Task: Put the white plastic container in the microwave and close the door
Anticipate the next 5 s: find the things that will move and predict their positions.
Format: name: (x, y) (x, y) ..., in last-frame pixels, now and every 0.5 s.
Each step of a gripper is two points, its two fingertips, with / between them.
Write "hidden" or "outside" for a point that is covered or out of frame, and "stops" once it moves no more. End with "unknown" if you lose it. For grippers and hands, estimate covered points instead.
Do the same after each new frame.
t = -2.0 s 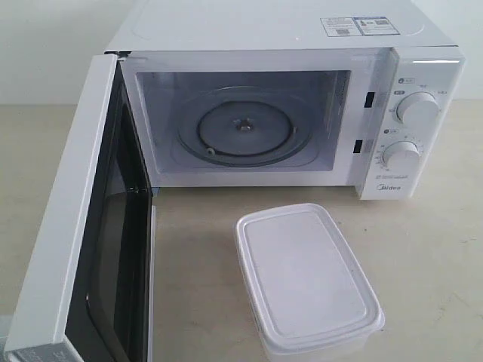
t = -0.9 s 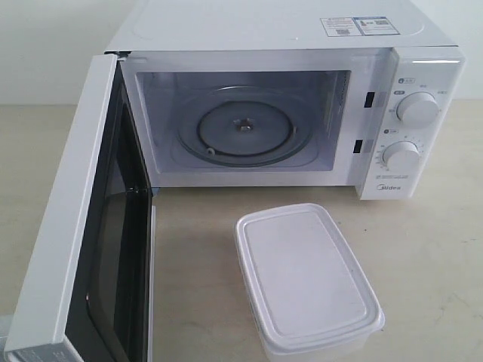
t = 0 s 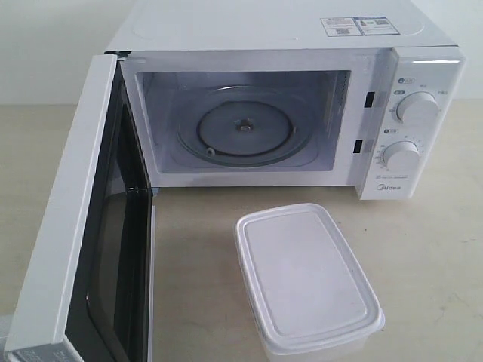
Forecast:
white plastic container: (307, 281) (307, 281) (307, 281) (307, 281) (307, 281) (307, 281) (307, 281) (307, 281) (298, 282) (289, 283) (287, 264)
robot's right gripper: outside outside (445, 15)/(445, 15) (360, 158)/(366, 160) (367, 227)/(404, 228) (310, 253)/(343, 258) (347, 194)/(367, 211) (337, 236)/(358, 247) (315, 257)/(334, 262) (318, 252)/(325, 255) (330, 249)/(332, 250)

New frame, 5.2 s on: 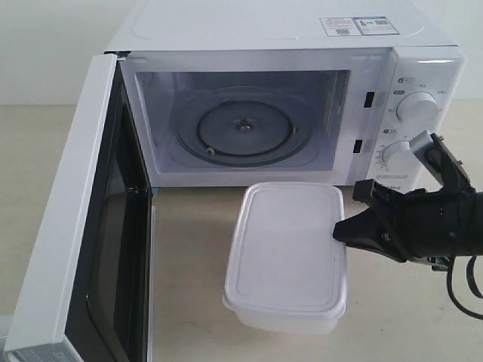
white plastic container: (287, 256) (272, 236) (274, 210) (261, 209) (263, 187) (262, 176) (250, 165) (246, 140) (246, 120) (244, 115) (244, 114)
robot's right gripper: (337, 236)/(339, 237) (329, 215)/(331, 217) (340, 186)/(342, 188) (330, 195)/(333, 198) (326, 182)/(327, 185) (318, 187)/(319, 190) (286, 169)/(287, 171) (278, 149)/(278, 152) (275, 131)/(275, 133) (266, 117)/(266, 119) (265, 123)/(265, 125)

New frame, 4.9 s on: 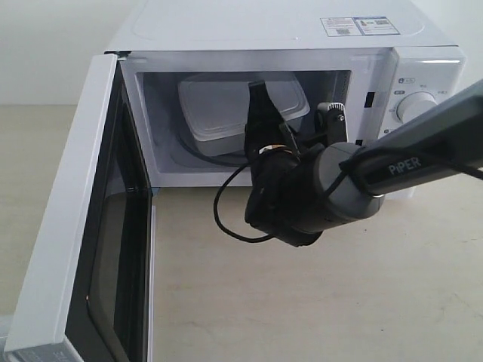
robot's right gripper: (264, 120)/(264, 123) (263, 104)/(272, 136) (245, 149)/(247, 149) (237, 149)/(237, 149) (214, 131)/(214, 131) (225, 132)/(225, 132) (285, 144)/(285, 144) (338, 194)/(338, 194) (342, 187)/(342, 187) (432, 146)/(432, 146) outside

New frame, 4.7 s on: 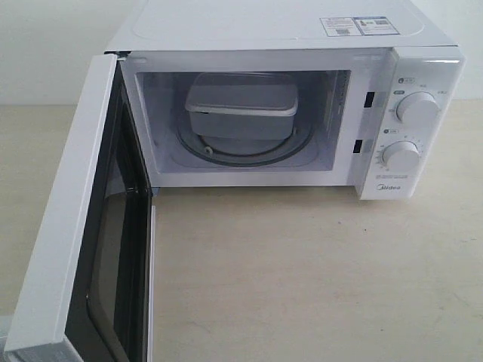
robot's left gripper: outside outside outside outside outside outside outside outside outside outside (39, 196)/(40, 199)

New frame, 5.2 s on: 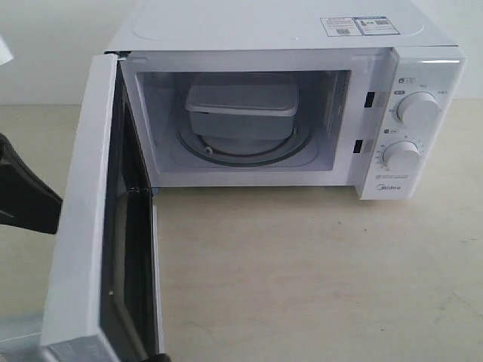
white microwave door: (107, 231) (193, 212) (236, 157) (253, 143) (253, 154) (254, 157) (254, 158) (254, 157) (254, 155) (254, 151) (254, 145)
robot's left gripper: (68, 220)/(69, 223) (168, 178)/(170, 181) (203, 64)/(205, 66) (206, 54)/(208, 56) (212, 64)/(214, 66) (217, 76)/(219, 78) (216, 74)/(218, 76) (211, 63)/(213, 65) (211, 63)/(213, 65) (214, 70)/(216, 72) (204, 59)/(206, 62)
robot's right gripper: outside outside outside outside outside outside outside (405, 114)/(405, 114) (398, 121)/(398, 121) (402, 114)/(402, 114) (407, 101)/(407, 101)

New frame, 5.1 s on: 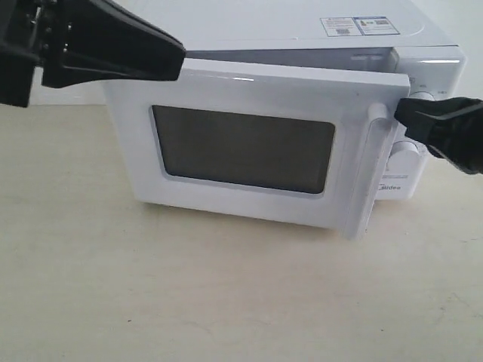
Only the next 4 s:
white microwave door: (254, 144) (250, 132) (248, 127) stops
robot's left gripper: (195, 46)/(197, 49) (161, 5)/(163, 8) (161, 6)/(163, 9) (161, 1)/(162, 4) outside stops
robot's right gripper: (402, 105)/(402, 105) (375, 69)/(375, 69) (368, 61)/(368, 61) (433, 71)/(433, 71) outside outside outside outside outside

